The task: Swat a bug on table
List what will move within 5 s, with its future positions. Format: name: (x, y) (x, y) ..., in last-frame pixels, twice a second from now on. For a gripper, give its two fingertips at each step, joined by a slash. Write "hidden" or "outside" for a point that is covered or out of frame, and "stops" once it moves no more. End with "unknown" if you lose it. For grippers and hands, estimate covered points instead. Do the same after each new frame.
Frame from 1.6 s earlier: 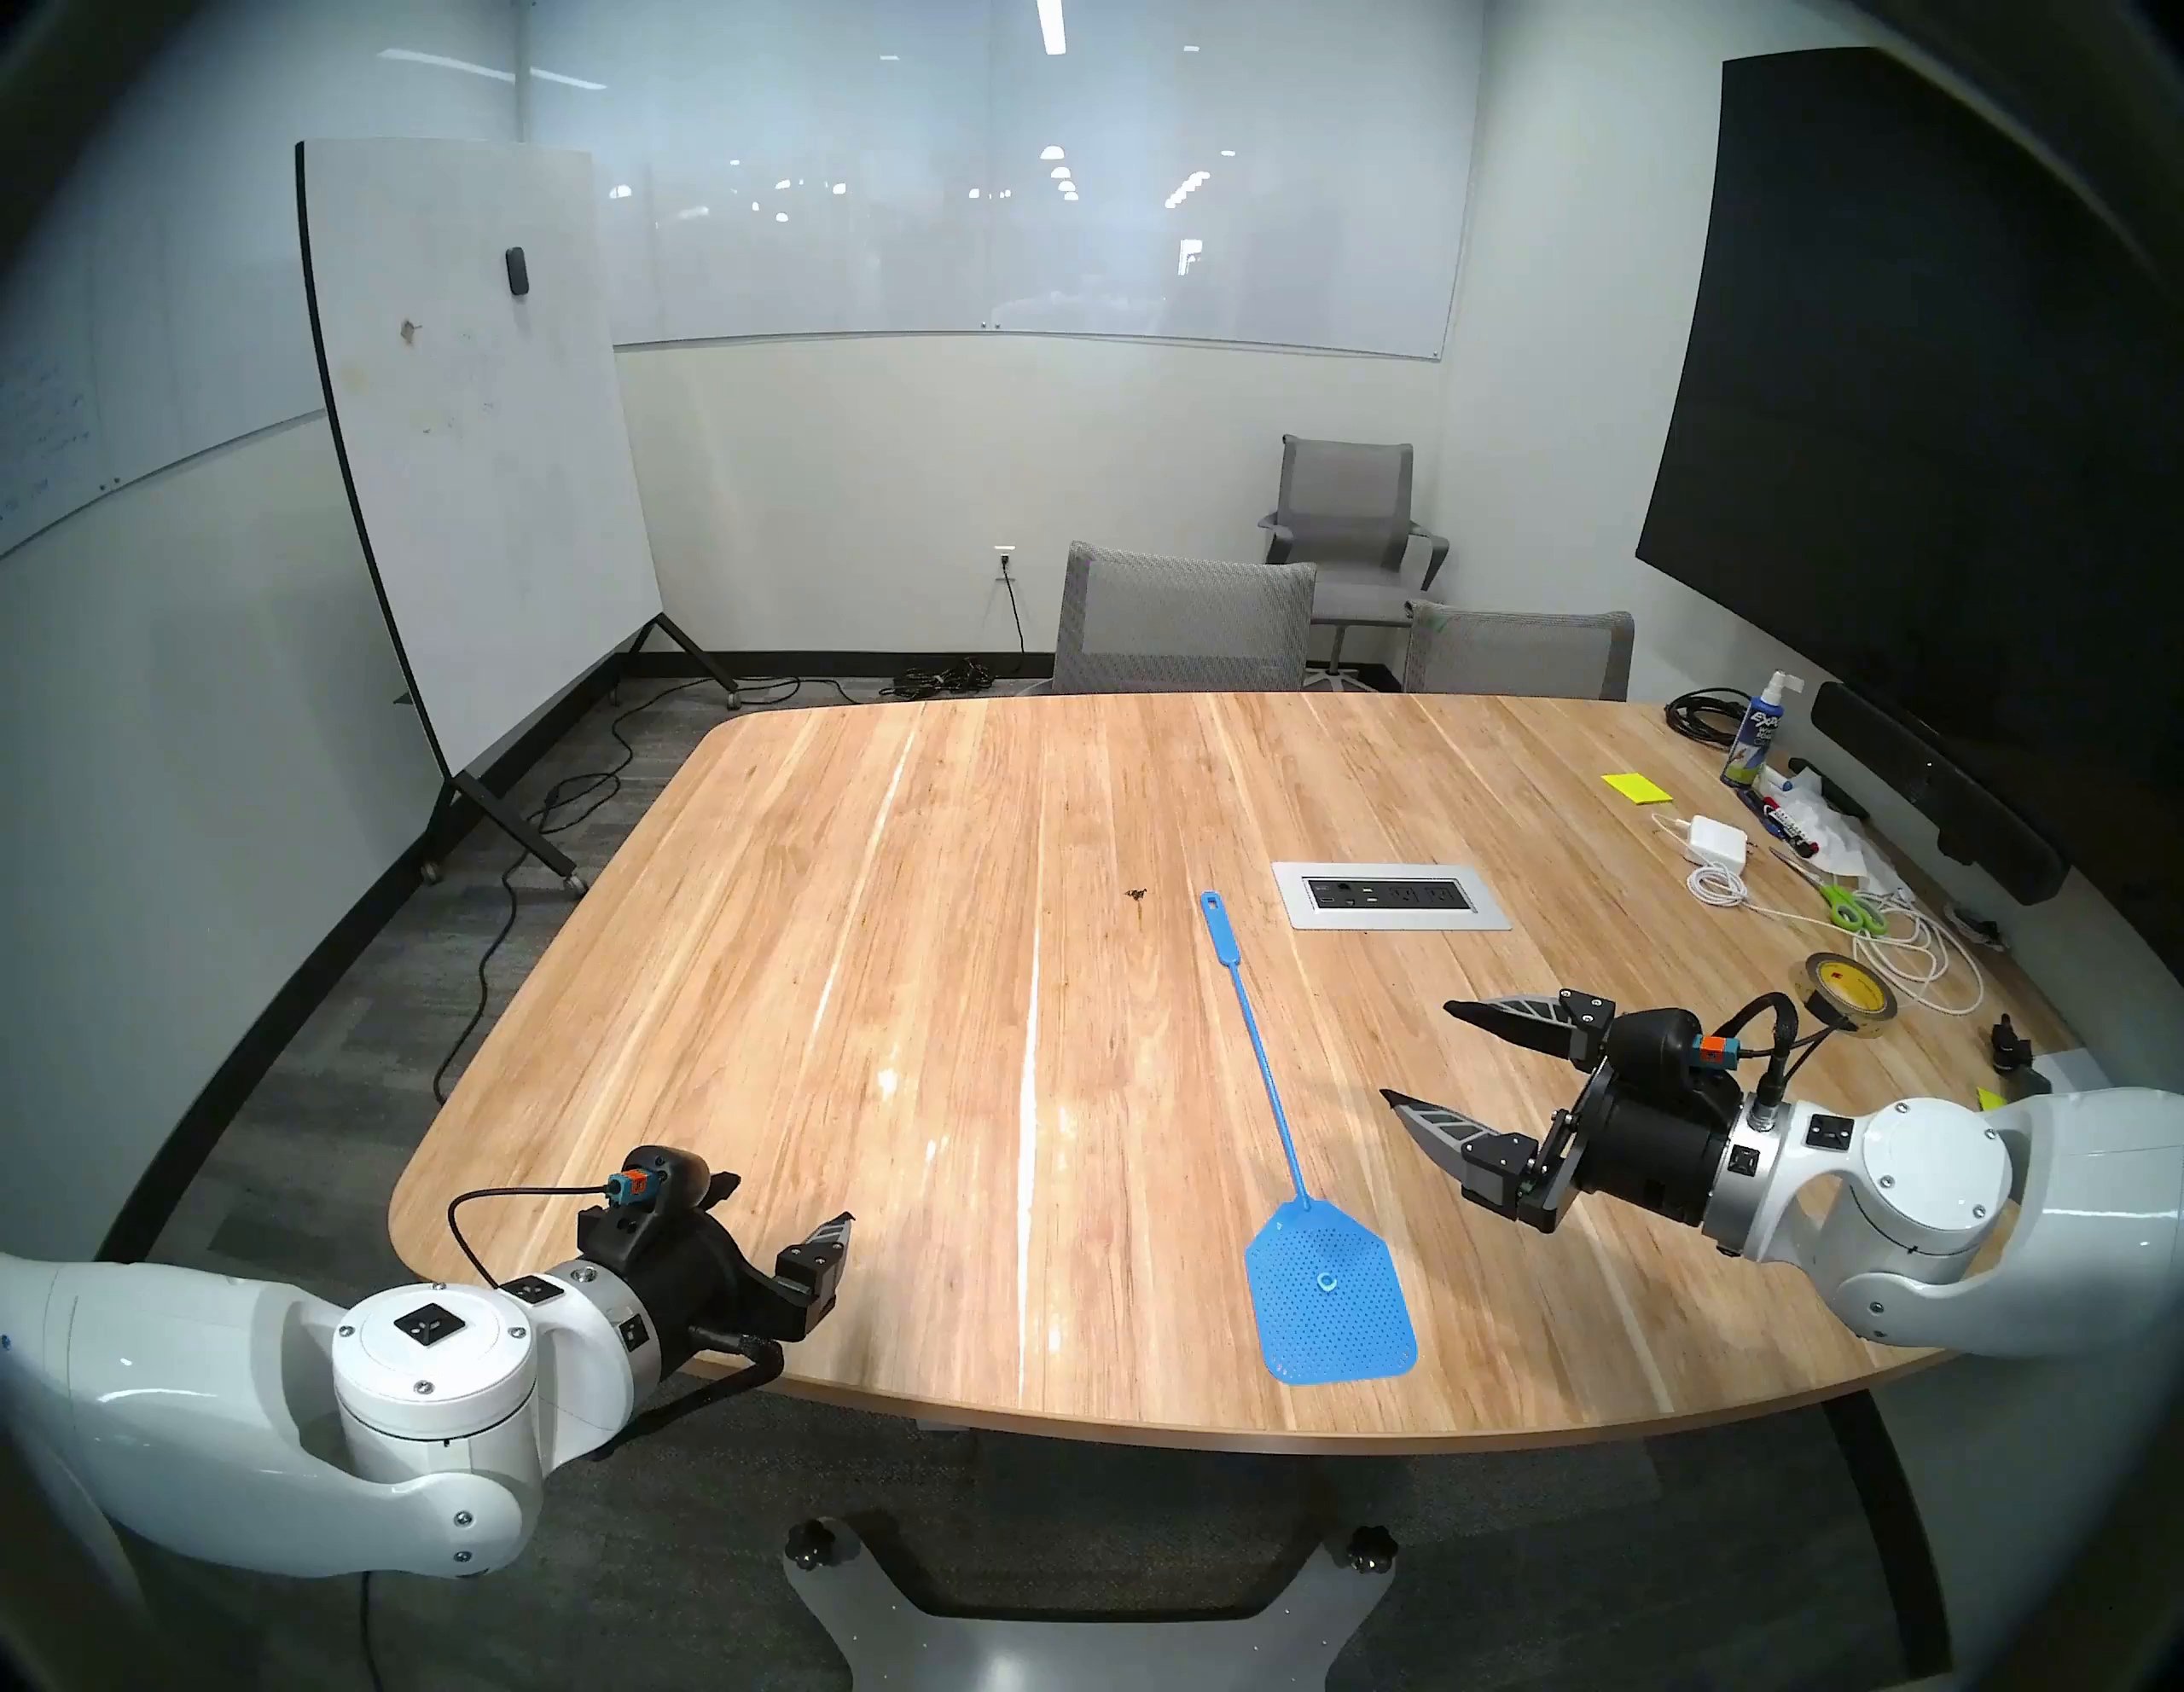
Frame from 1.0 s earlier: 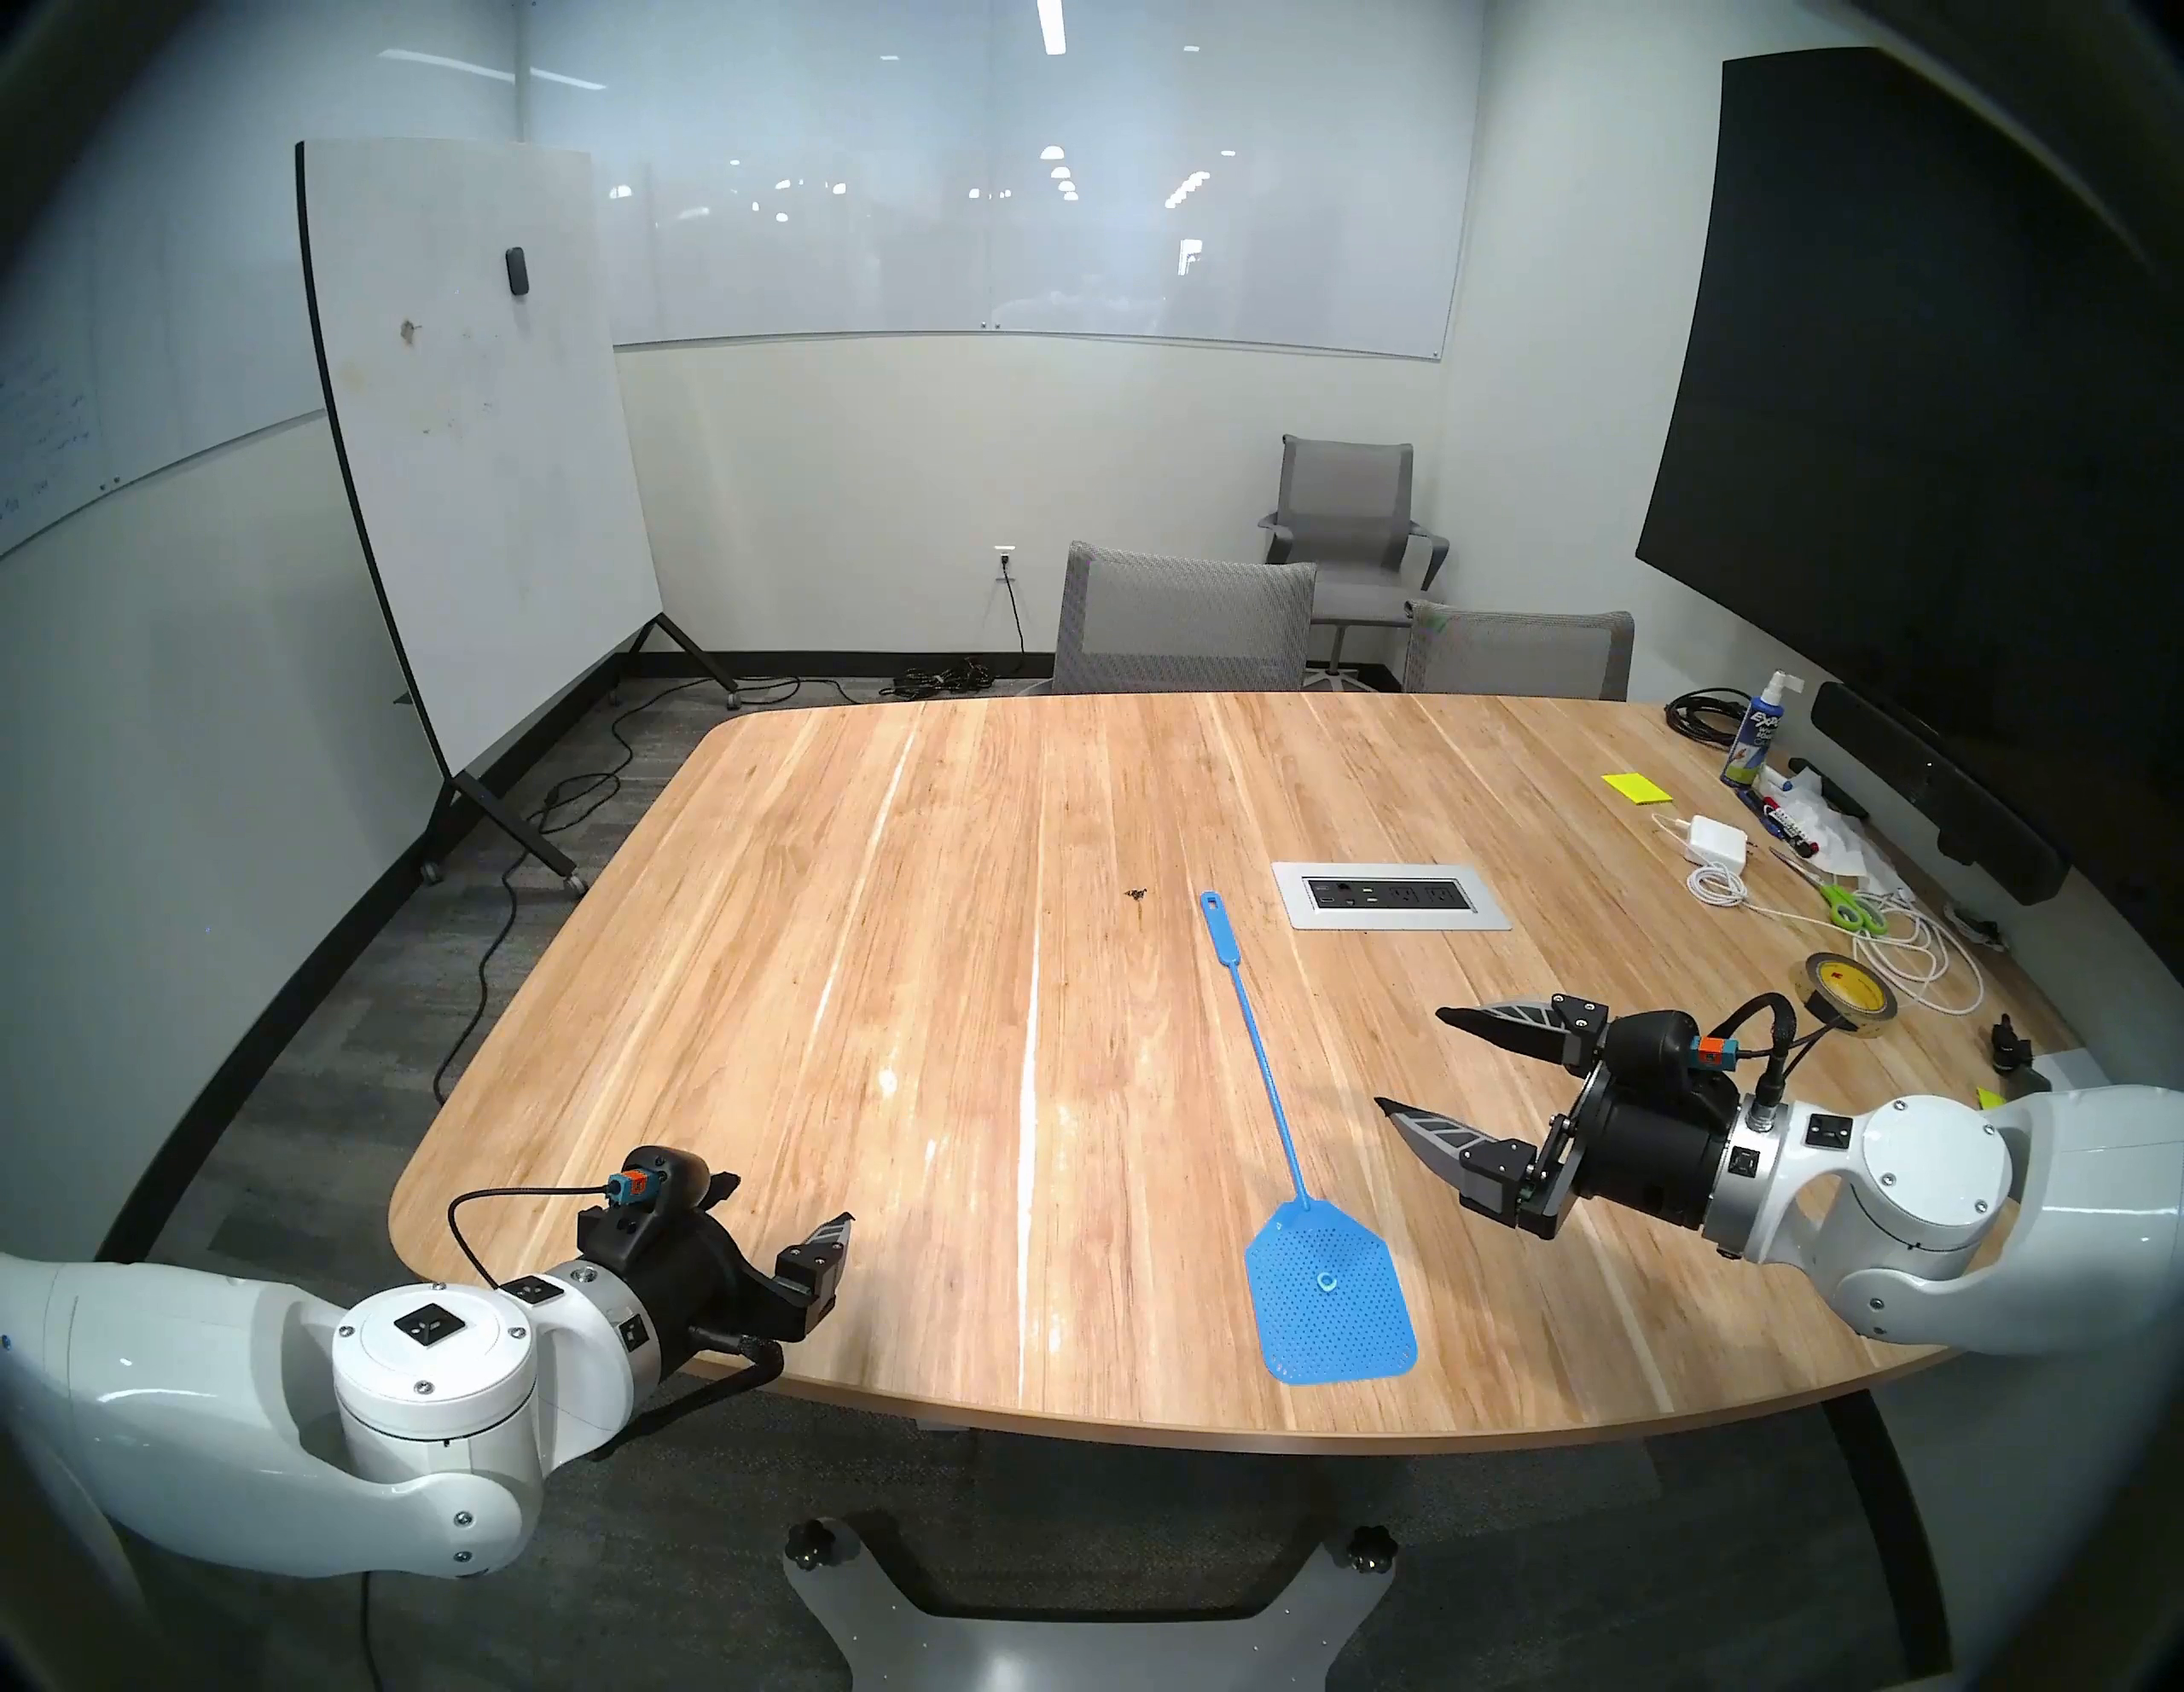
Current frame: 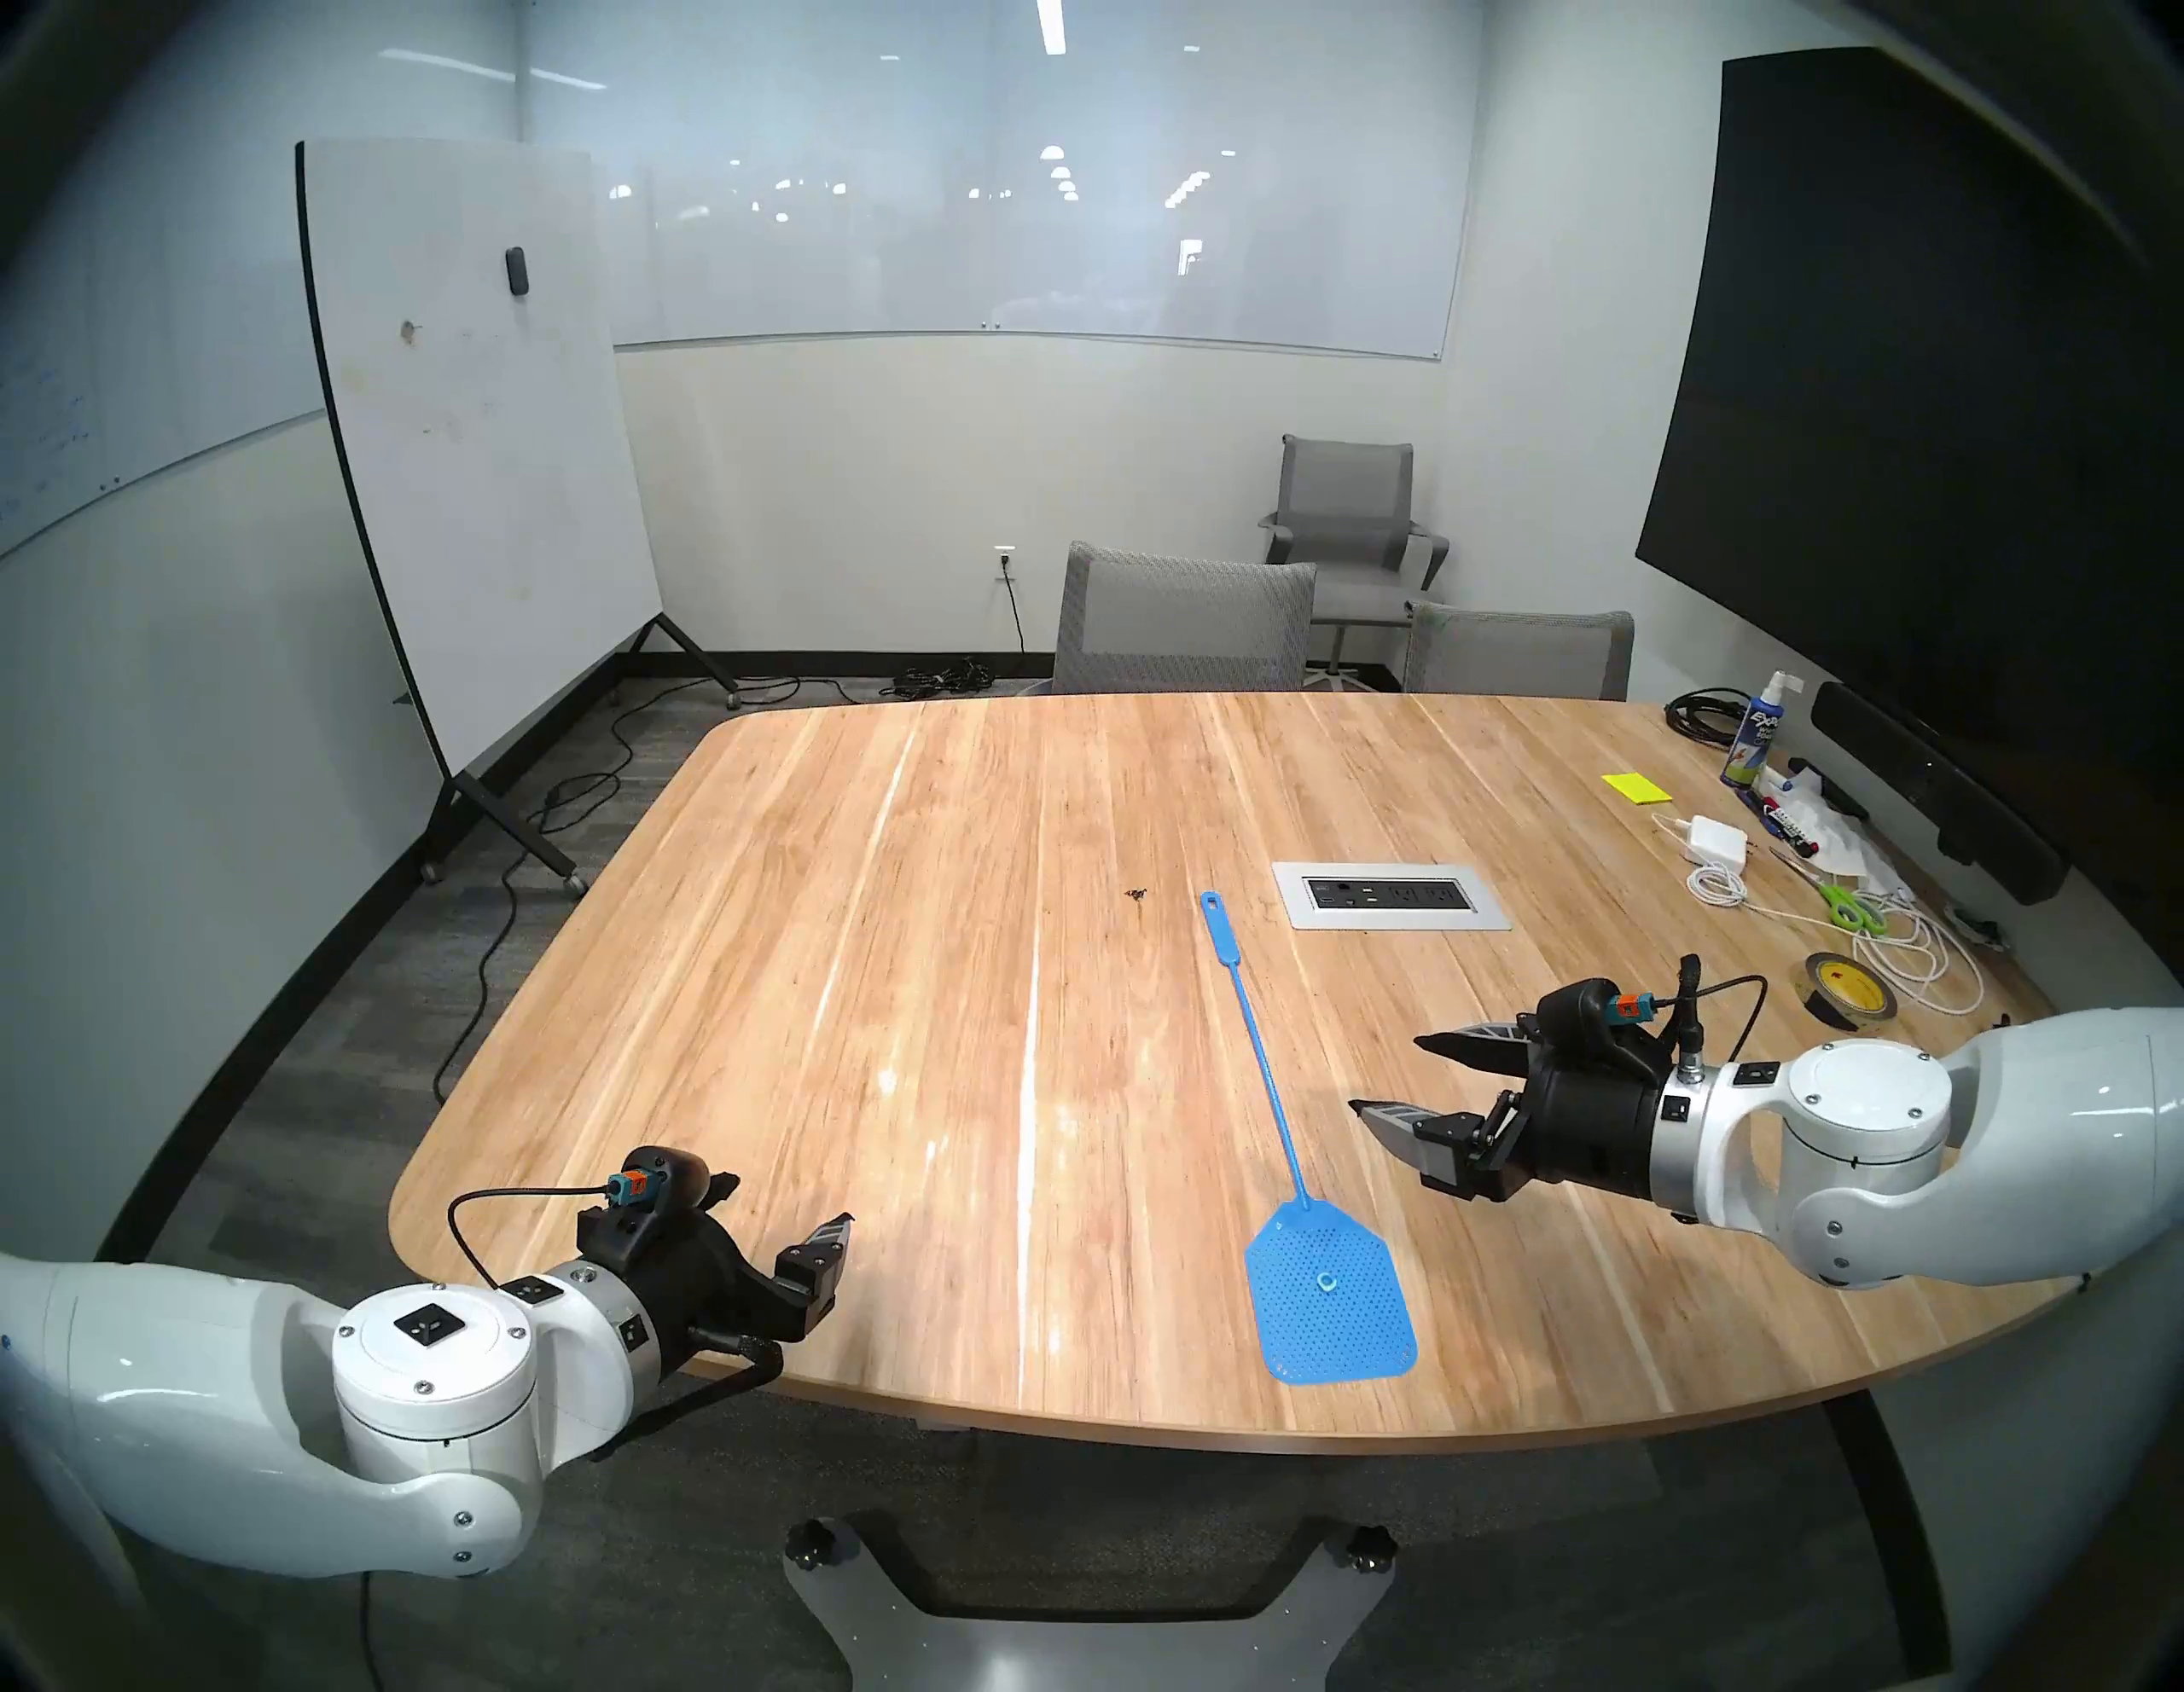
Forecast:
robot's right gripper: (1424, 1051)/(1361, 1111) (1384, 1098)/(1320, 1157) (1356, 1127)/(1287, 1187) (1348, 1130)/(1273, 1185) (1340, 1140)/(1264, 1190) (1340, 1150)/(1263, 1196) (1327, 1159)/(1263, 1197) (1311, 1166)/(1280, 1183) (1302, 1170)/(1299, 1172) (1312, 1170)/(1309, 1171) (1325, 1154)/(1322, 1156)

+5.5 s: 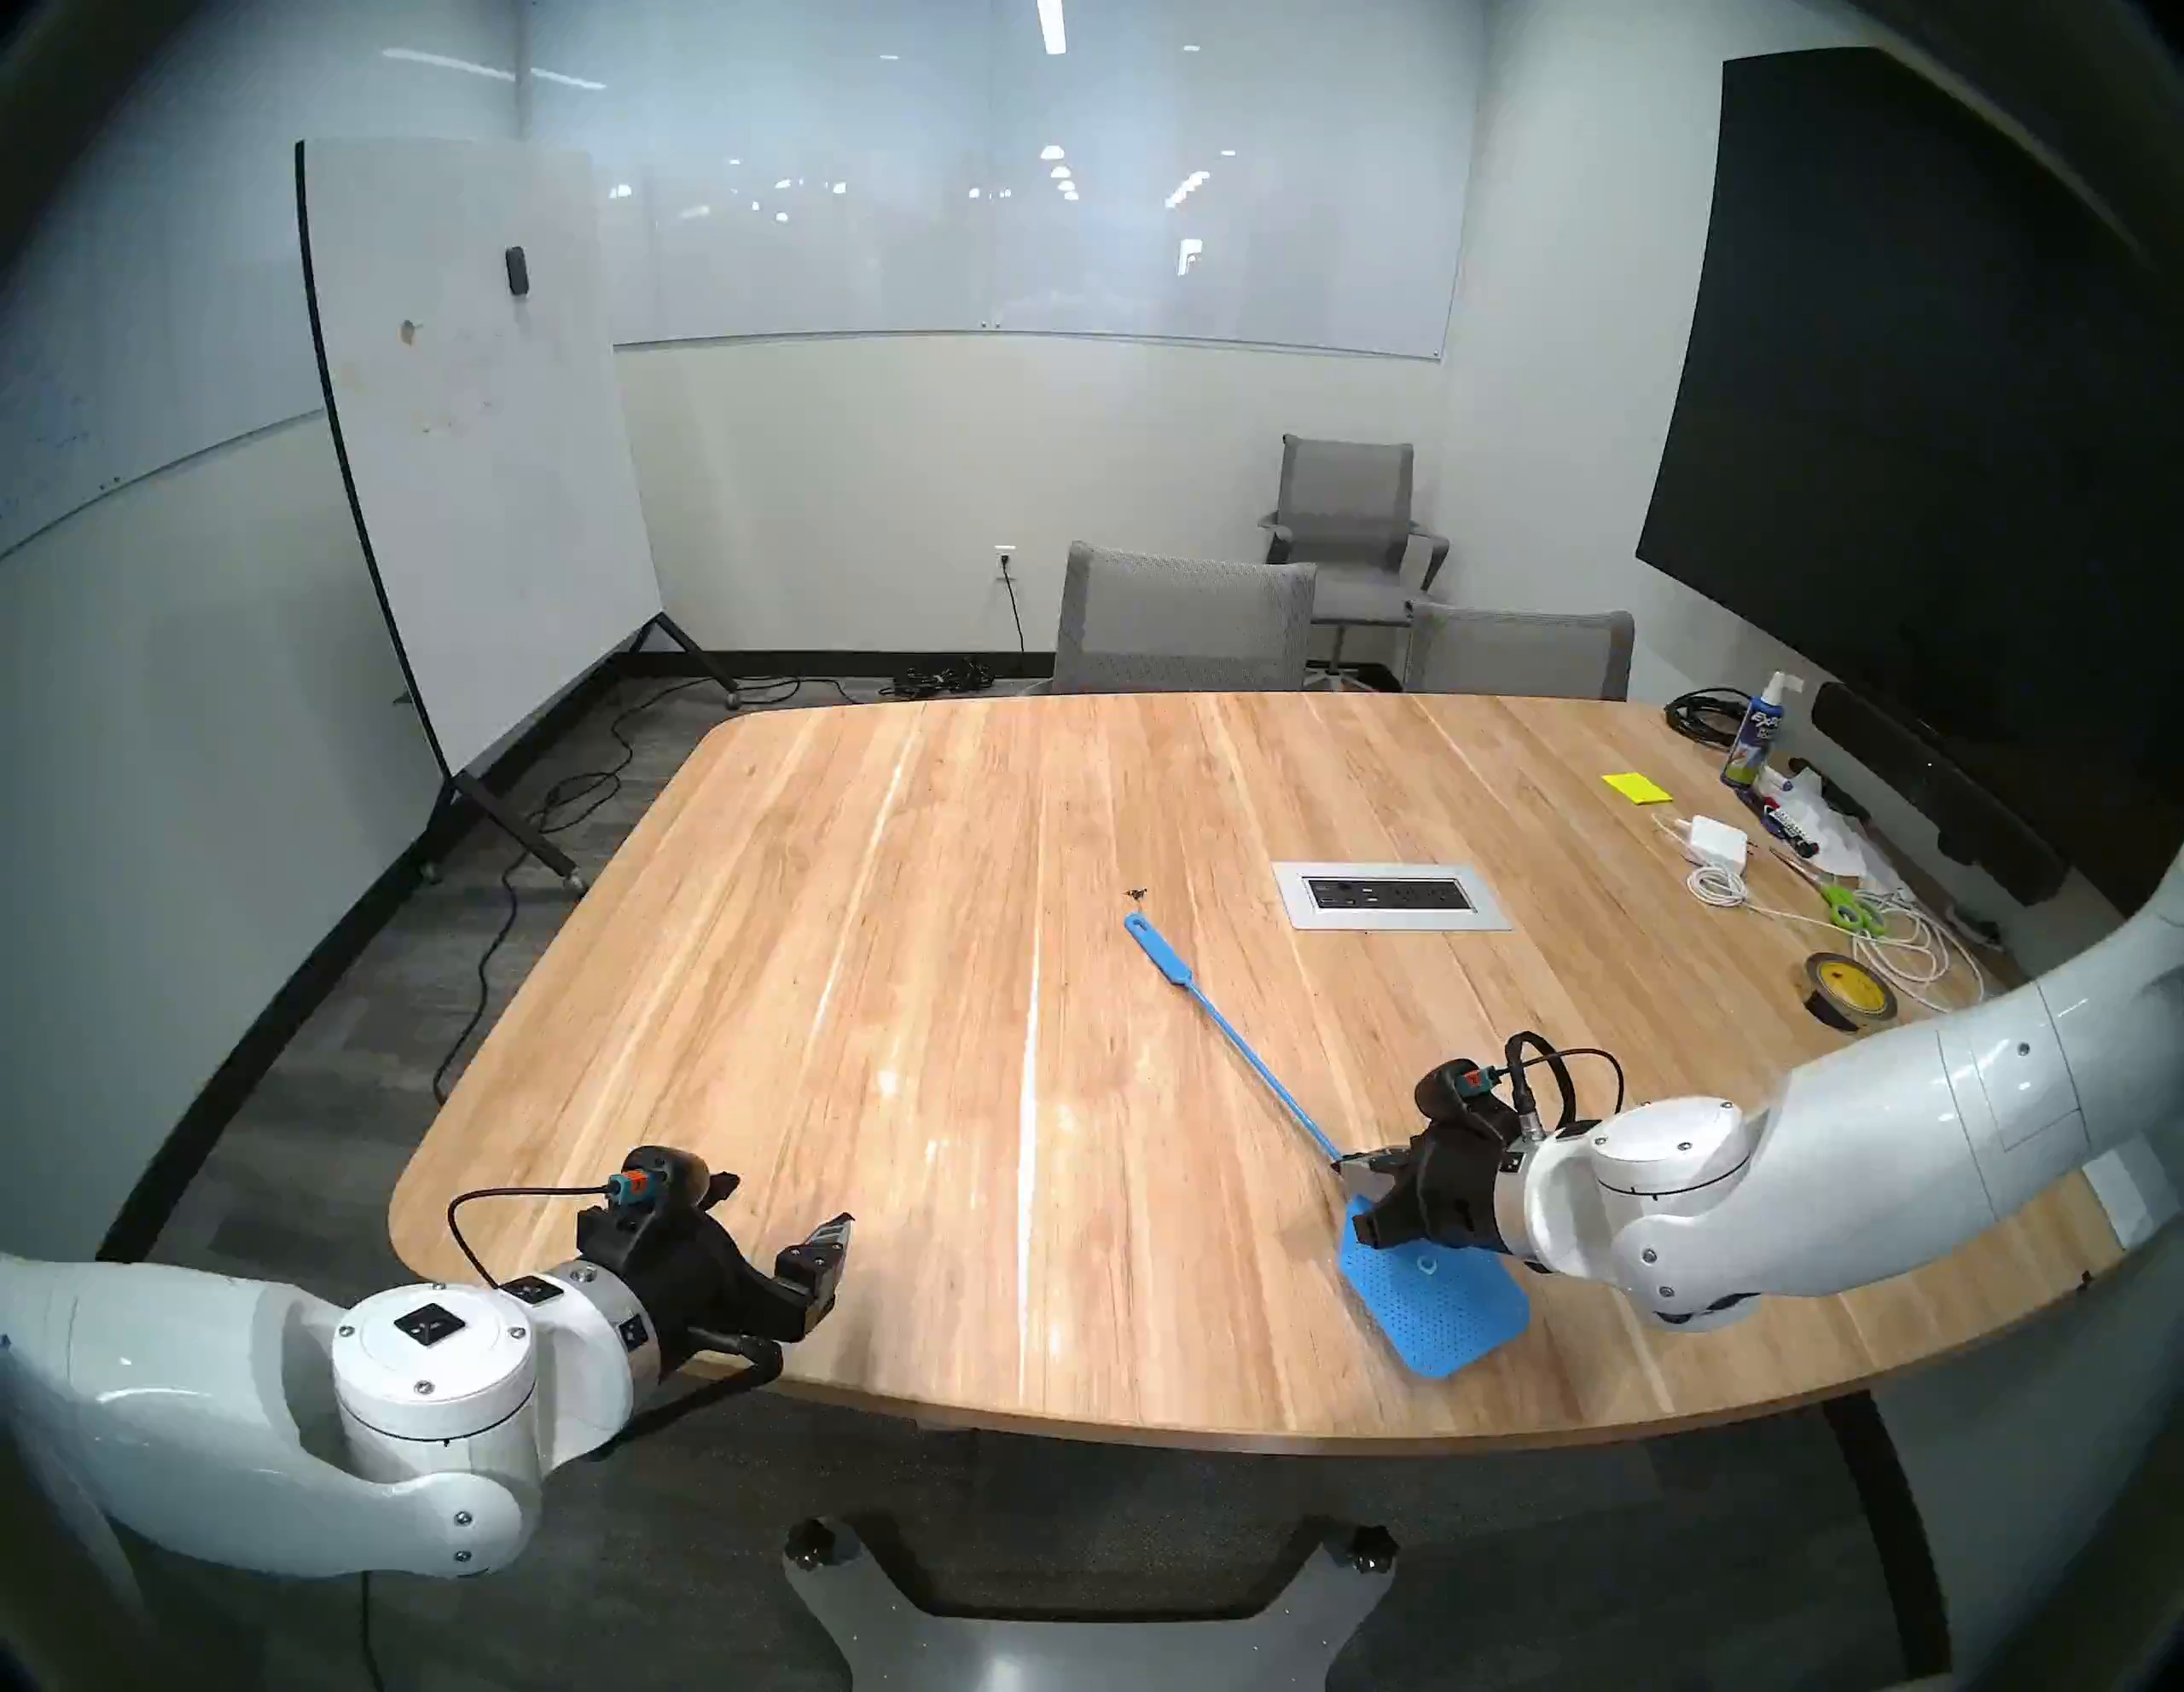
blue fly swatter: (1341, 1170) (1319, 1186) (1297, 1202) (1279, 1227) (1268, 1268) (1252, 1320) stops
robot's right gripper: (1347, 1169)/(1344, 1171) (1333, 1192)/(1332, 1194) (1334, 1210)/(1333, 1213) (1324, 1232)/(1323, 1235) (1337, 1273)/(1337, 1276) (1343, 1324)/(1343, 1328) (1333, 1325)/(1334, 1329) (1327, 1250)/(1330, 1356) (1368, 1151)/(1349, 1239) (1421, 1080)/(1387, 1150) (1428, 1080)/(1394, 1146)

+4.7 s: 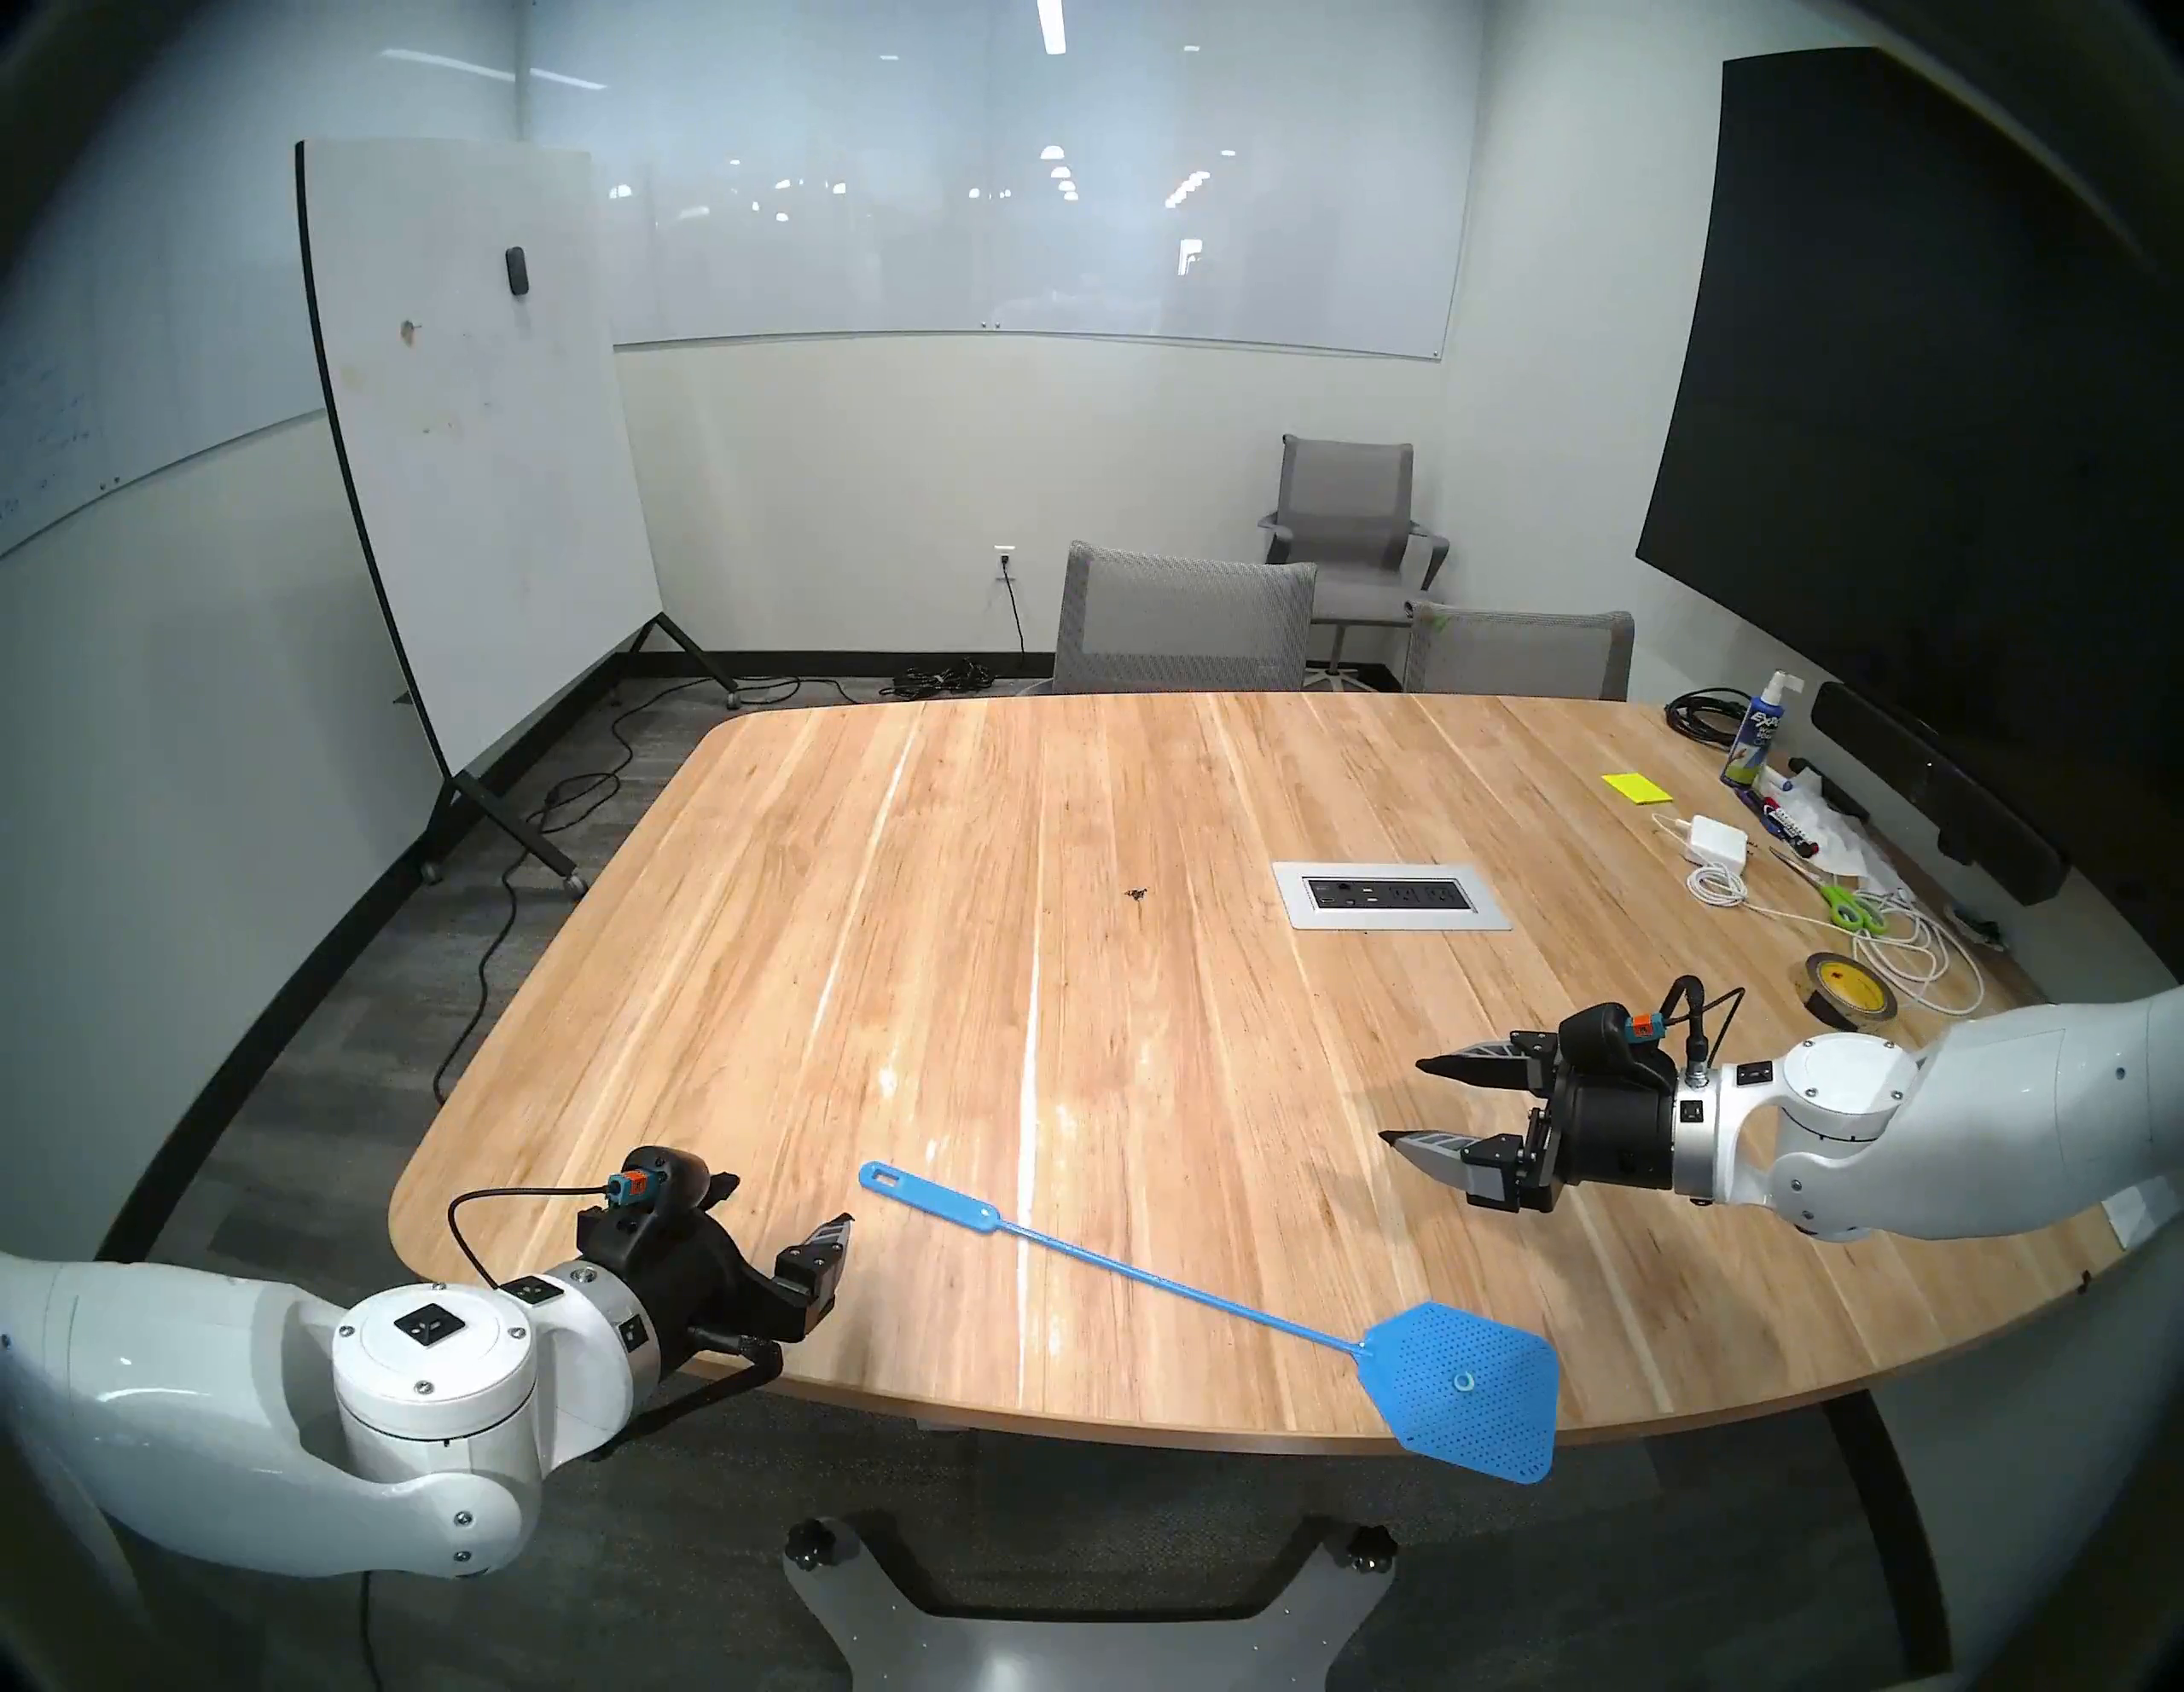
robot's left gripper: (740, 1183)/(842, 1218) (740, 1183)/(842, 1218) (740, 1183)/(842, 1218) (740, 1183)/(842, 1218) (740, 1183)/(842, 1218) (745, 1178)/(847, 1214) (783, 1133)/(875, 1183) (825, 1105)/(901, 1180) (885, 1100)/(949, 1186) (914, 1140)/(969, 1229) (927, 1149)/(978, 1233)

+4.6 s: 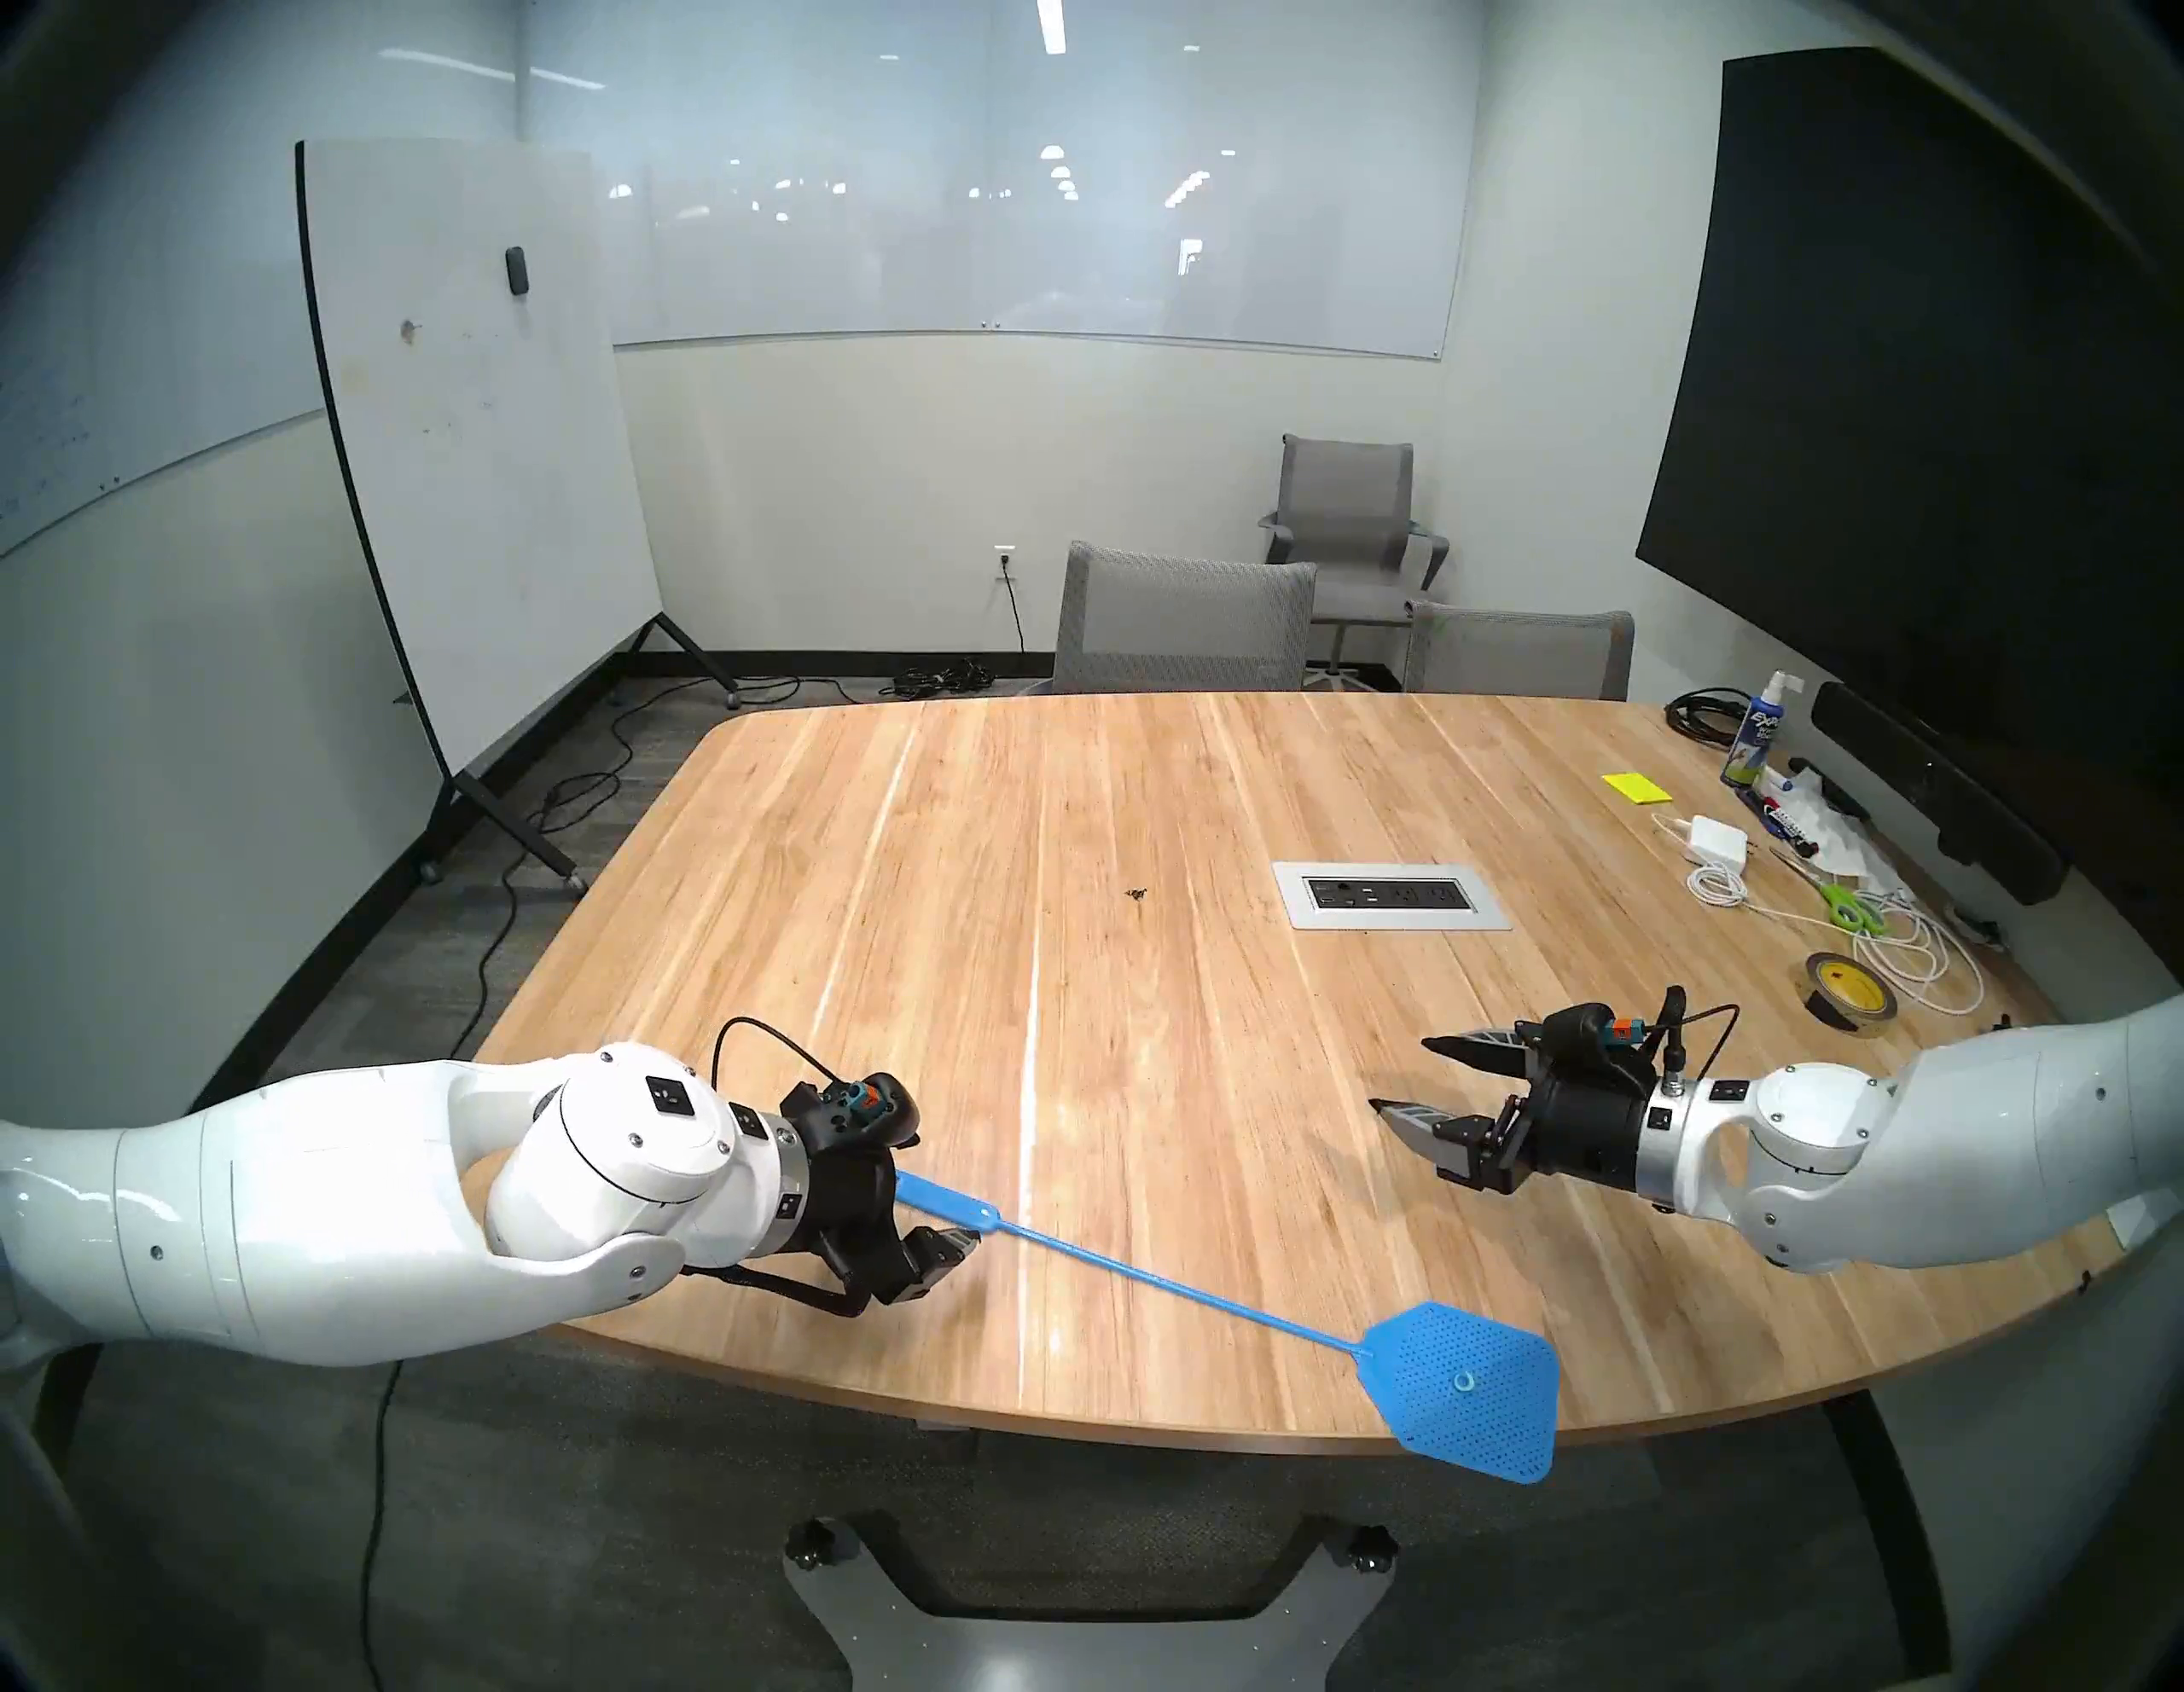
blue fly swatter: (1252, 1320) (1254, 1319) (1255, 1317) (1255, 1287) (1254, 1239) (1253, 1190) (1249, 1183) (1227, 1174) (1203, 1165) (1170, 1156) (1132, 1157)
robot's left gripper: (919, 1146)/(974, 1234) (927, 1148)/(978, 1233) (928, 1155)/(974, 1237) (944, 1148)/(987, 1226) (956, 1173)/(989, 1236) (968, 1199)/(988, 1242) (961, 1208)/(983, 1261) (953, 1219)/(971, 1261) (933, 1240)/(945, 1270) (903, 1256)/(917, 1281) (867, 1279)/(881, 1302)

